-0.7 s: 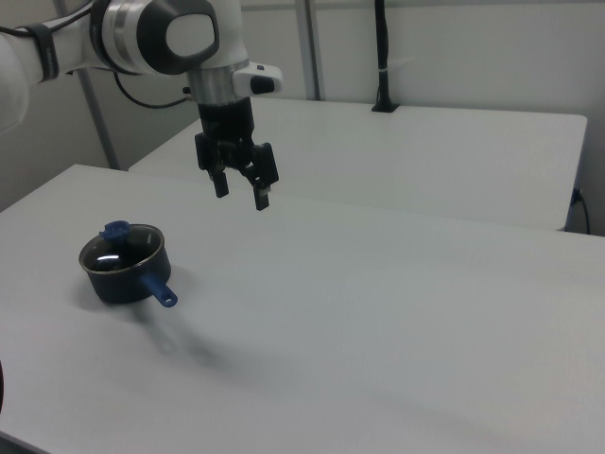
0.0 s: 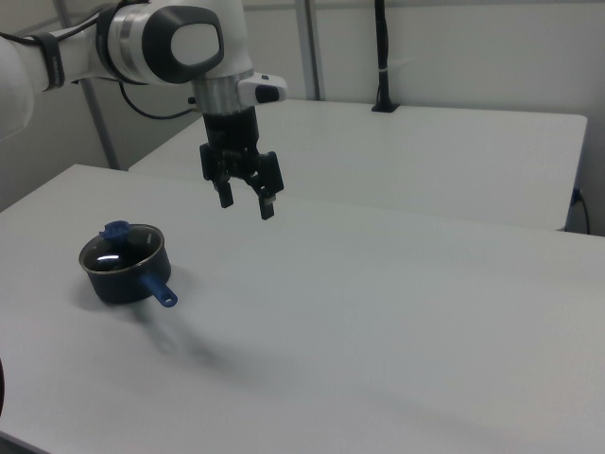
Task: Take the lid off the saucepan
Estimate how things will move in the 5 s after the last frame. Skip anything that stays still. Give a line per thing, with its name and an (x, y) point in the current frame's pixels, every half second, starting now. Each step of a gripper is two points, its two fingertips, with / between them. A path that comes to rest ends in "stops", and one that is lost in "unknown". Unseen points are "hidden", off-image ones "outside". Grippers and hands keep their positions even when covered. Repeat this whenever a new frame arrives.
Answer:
gripper: (268, 218)/(231, 208) (271, 218)/(234, 208) (270, 218)/(232, 208) (270, 216)/(231, 208) (253, 216)/(214, 210) (204, 207)/(164, 204) (177, 207)/(137, 208) (155, 208)/(115, 211) (149, 209)/(109, 212) (139, 206)/(100, 207) (138, 218)/(99, 222)

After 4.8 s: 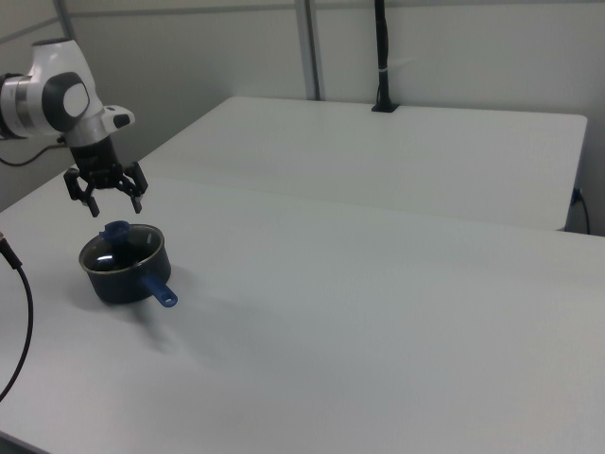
glass lid with blue knob: (122, 247) (121, 247) (120, 248) (130, 246) (157, 240) (183, 234) (211, 253) (239, 273) (267, 292) stops
gripper: (138, 211)/(99, 215) (136, 228)/(99, 233) (133, 233)/(105, 237) (131, 231)/(104, 235) (130, 225)/(104, 229) (191, 219)/(164, 221) (268, 247)/(241, 247) (279, 275)/(253, 275) (280, 279)/(254, 278) (280, 280)/(253, 279) (283, 263)/(248, 262)

